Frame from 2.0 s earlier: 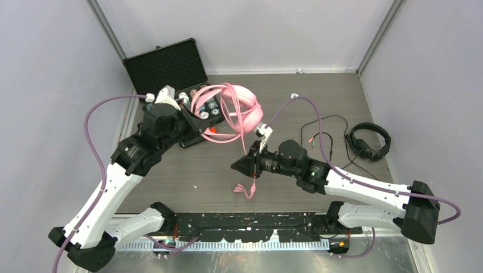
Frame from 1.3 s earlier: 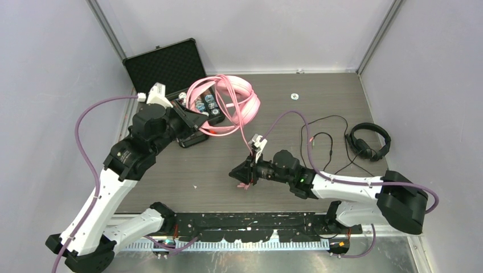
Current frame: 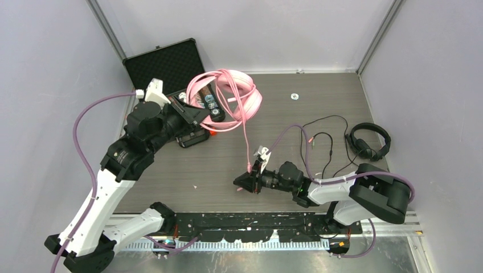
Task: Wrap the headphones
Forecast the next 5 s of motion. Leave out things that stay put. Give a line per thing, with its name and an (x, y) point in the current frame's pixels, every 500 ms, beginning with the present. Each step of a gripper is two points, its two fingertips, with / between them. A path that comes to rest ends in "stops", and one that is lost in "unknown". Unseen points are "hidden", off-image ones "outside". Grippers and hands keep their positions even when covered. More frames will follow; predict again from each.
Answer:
pink headphones: (227, 99) (244, 101) (263, 124) (253, 154) (241, 162) (238, 168) (237, 173) (238, 175) (227, 171) (224, 166) (222, 160)
robot's left gripper: (207, 111)/(208, 110) (223, 111)/(223, 111) (241, 127)/(241, 127) (233, 148)/(233, 148) (223, 138)/(223, 139) (227, 131)/(227, 133) (228, 143)/(228, 144) (226, 142)/(226, 143) (221, 137)/(221, 138) (215, 136)/(215, 137) (203, 134)/(203, 135)
robot's right gripper: (234, 181)/(234, 179) (240, 168)/(241, 167) (257, 140)/(258, 140) (258, 150)/(258, 150) (258, 169)/(258, 169) (257, 174)/(257, 174) (256, 169)/(256, 169) (253, 168)/(254, 168) (253, 166)/(253, 166) (254, 163)/(254, 164) (250, 153)/(250, 153)

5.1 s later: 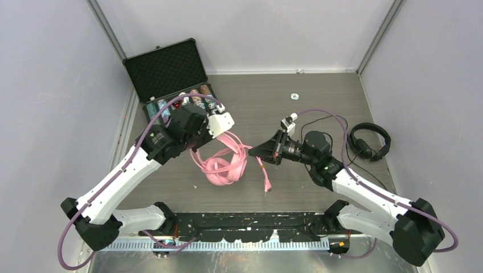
pink headphones: (221, 159) (221, 152) (227, 144) (228, 139) (228, 134) (228, 130) (228, 129) (229, 129) (232, 131) (233, 130) (248, 116)
robot's left gripper: (202, 134)/(202, 135) (195, 134)/(196, 135) (196, 135)/(197, 135) (199, 136)/(200, 136) (202, 136)/(203, 136) (205, 136)/(206, 136) (206, 135)/(207, 135) (209, 135)/(210, 135) (213, 137)/(214, 136) (214, 136)/(215, 136) (223, 134)/(224, 134)
robot's right gripper: (249, 152)/(249, 152) (242, 138)/(242, 139) (241, 126)/(241, 127) (241, 126)/(243, 128) (241, 130)/(244, 132) (245, 129)/(251, 130) (244, 132)/(248, 133) (241, 134)/(242, 134) (243, 137)/(243, 137) (247, 136)/(249, 136) (260, 135)/(267, 136)

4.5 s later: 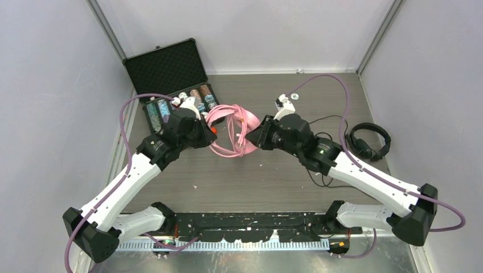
pink headphones: (233, 130) (248, 116) (263, 101) (268, 94) (265, 94) (263, 94) (260, 96) (257, 98) stops
robot's left gripper: (214, 136)/(215, 136) (223, 134)/(224, 134) (251, 104)/(252, 103) (252, 101)/(252, 100) (248, 104)/(250, 102) (242, 104)/(248, 100) (239, 98)/(249, 91) (225, 88)/(242, 80) (191, 126)/(212, 128) (187, 152)/(206, 156) (185, 149)/(205, 154)
robot's right gripper: (247, 136)/(249, 137) (259, 135)/(267, 136) (276, 143)/(291, 143) (286, 143)/(302, 143) (284, 143)/(301, 144) (278, 144)/(295, 146) (283, 142)/(297, 155) (291, 134)/(302, 152) (315, 118)/(324, 131) (358, 122)/(366, 135) (349, 126)/(359, 133)

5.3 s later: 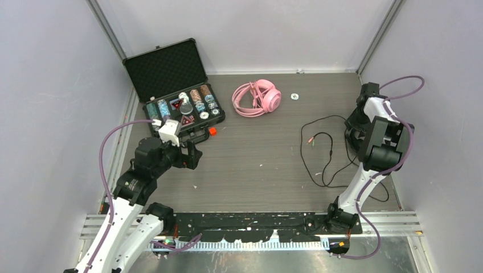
black headphones: (367, 141) (362, 141) (327, 128) (269, 129) (237, 143) (236, 142) (235, 141) (235, 140) stops
robot's left gripper: (181, 147)/(201, 152) (181, 146)/(201, 152) (177, 146)/(198, 150) (180, 142)/(200, 148) (198, 130)/(212, 145) (206, 125)/(216, 141) (215, 131)/(216, 131) (201, 133)/(201, 134) (186, 130)/(186, 130) (187, 120)/(187, 120) (189, 120)/(190, 120)
robot's right gripper: (350, 131)/(360, 137) (350, 133)/(353, 135) (325, 106)/(327, 107) (257, 117)/(258, 118) (227, 129)/(227, 130) (226, 140)/(224, 141) (225, 139)/(224, 141) (247, 113)/(243, 121) (263, 130)/(269, 124) (232, 166)/(238, 153) (236, 167)/(241, 157)

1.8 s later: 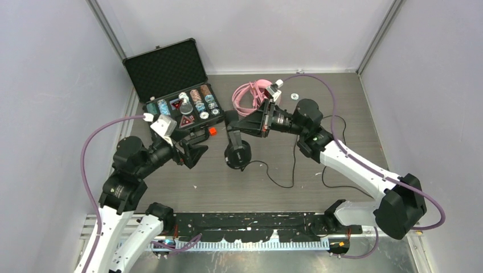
black headphones: (237, 143) (236, 142) (236, 141) (235, 140) (234, 139) (234, 138) (233, 138) (233, 137) stops
robot's left gripper: (191, 132)/(208, 145) (204, 127)/(215, 144) (214, 127)/(217, 133) (210, 134)/(210, 134) (187, 135)/(187, 135) (184, 120)/(185, 120) (189, 120)/(189, 120) (191, 121)/(192, 121) (196, 123)/(196, 124) (204, 128)/(205, 128) (216, 141)/(216, 141)
robot's right gripper: (234, 125)/(234, 126) (225, 138)/(224, 140) (225, 142)/(224, 143) (232, 127)/(227, 133) (264, 120)/(267, 119) (238, 160)/(244, 148) (233, 166)/(239, 156) (242, 164)/(249, 151) (240, 169)/(246, 157) (244, 164)/(244, 163) (245, 141)/(245, 141)

